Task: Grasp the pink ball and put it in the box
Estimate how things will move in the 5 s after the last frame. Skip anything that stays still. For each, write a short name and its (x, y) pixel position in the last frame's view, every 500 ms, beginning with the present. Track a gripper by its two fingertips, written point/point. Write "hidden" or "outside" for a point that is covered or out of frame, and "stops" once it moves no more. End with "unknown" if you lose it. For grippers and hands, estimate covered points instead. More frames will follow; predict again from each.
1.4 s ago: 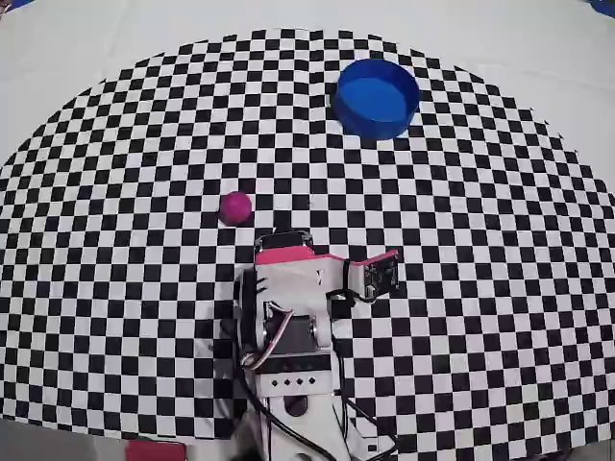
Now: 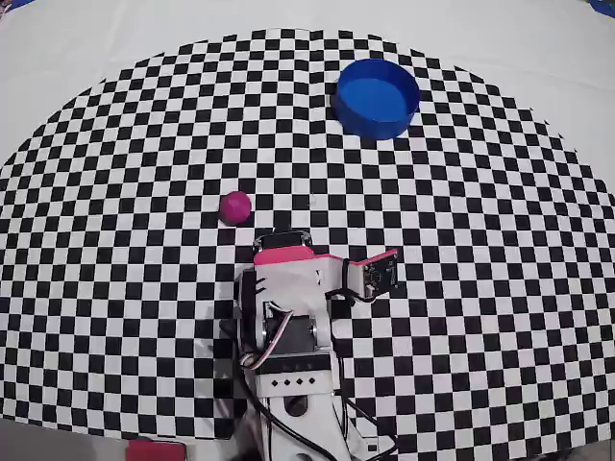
gripper: (290, 204)/(290, 204) (290, 204)/(290, 204) (290, 204)/(290, 204) (290, 204)/(290, 204) (290, 204)/(290, 204) (290, 204)/(290, 204) (289, 169)/(278, 152) (294, 133)/(261, 128) (295, 120)/(260, 123) (295, 118)/(260, 122) (270, 121)/(236, 128)

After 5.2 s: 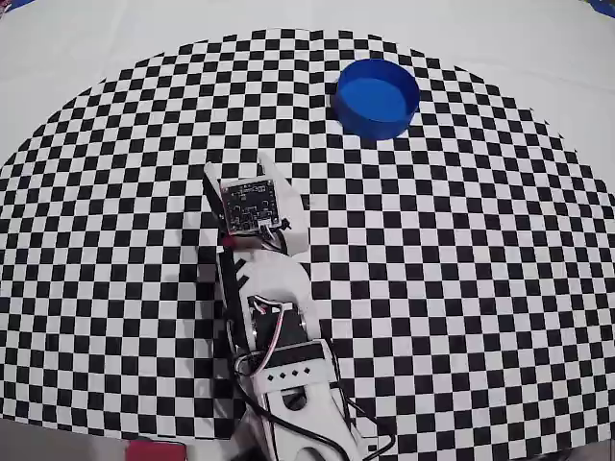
gripper: (254, 124)/(220, 133) (228, 132)/(196, 143) (231, 135)/(199, 146) (239, 144)/(207, 155) (245, 158)/(216, 168) (247, 162)/(217, 171) (248, 166)/(219, 174) (249, 172)/(218, 180) (250, 176)/(220, 185) (256, 168)/(225, 176) (257, 165)/(226, 173)

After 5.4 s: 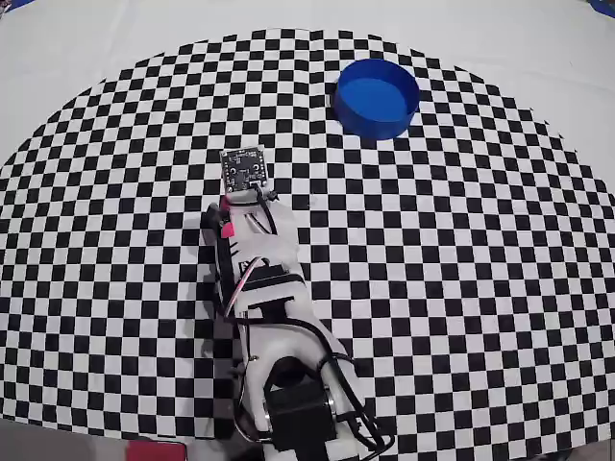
gripper: (256, 162)/(226, 170) (256, 161)/(226, 168) (255, 159)/(226, 166) (255, 157)/(226, 165) (255, 156)/(226, 163) (255, 158)/(226, 165) (255, 159)/(226, 166) (256, 164)/(228, 171) (256, 164)/(228, 171) (256, 164)/(240, 168) (252, 146)/(235, 150)

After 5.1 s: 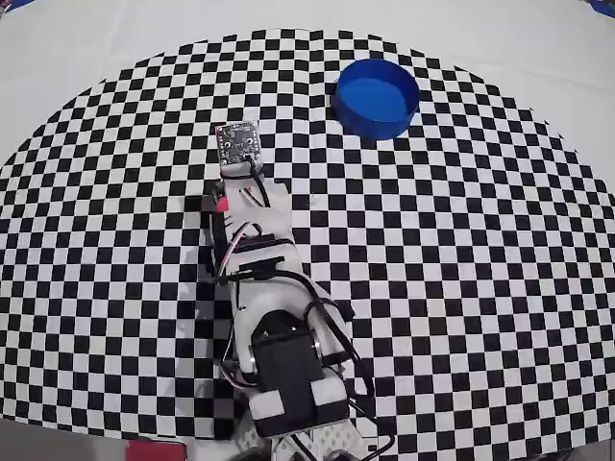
gripper: (251, 144)/(235, 148) (250, 133)/(232, 137) (260, 130)/(241, 134) (271, 128)/(252, 132) (292, 123)/(272, 125) (330, 126)/(310, 126) (359, 133)/(339, 131) (370, 137)/(350, 133) (375, 137)/(355, 134) (376, 126)/(356, 123) (378, 112)/(359, 109)

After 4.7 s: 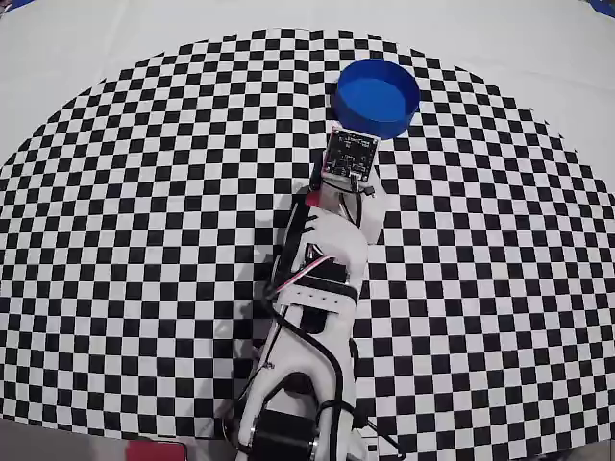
gripper: (377, 121)/(357, 117) (379, 108)/(360, 104) (381, 102)/(361, 99) (383, 91)/(364, 88) (387, 78)/(368, 75) (389, 67)/(371, 64) (393, 59)/(375, 56) (394, 55)/(376, 52) (398, 49)/(381, 46) (404, 46)/(387, 43) (405, 43)/(388, 40)

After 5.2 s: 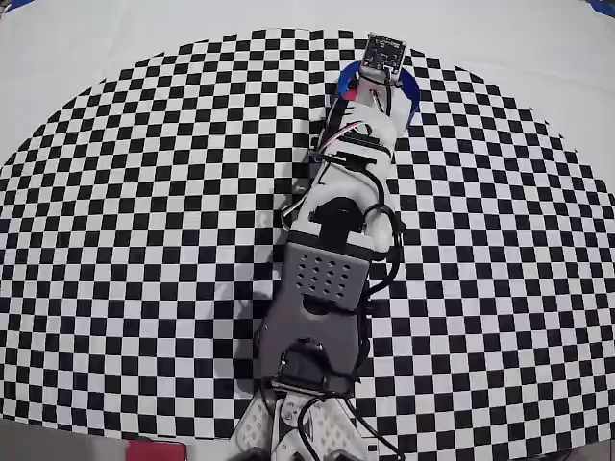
gripper: (405, 42)/(389, 39) (409, 39)/(393, 36) (413, 38)/(397, 34) (413, 36)/(397, 33) (413, 36)/(397, 33) (413, 36)/(380, 30) (412, 38)/(380, 31) (409, 41)/(409, 41) (384, 45)/(383, 45) (336, 53)/(335, 53) (312, 110)/(312, 110)

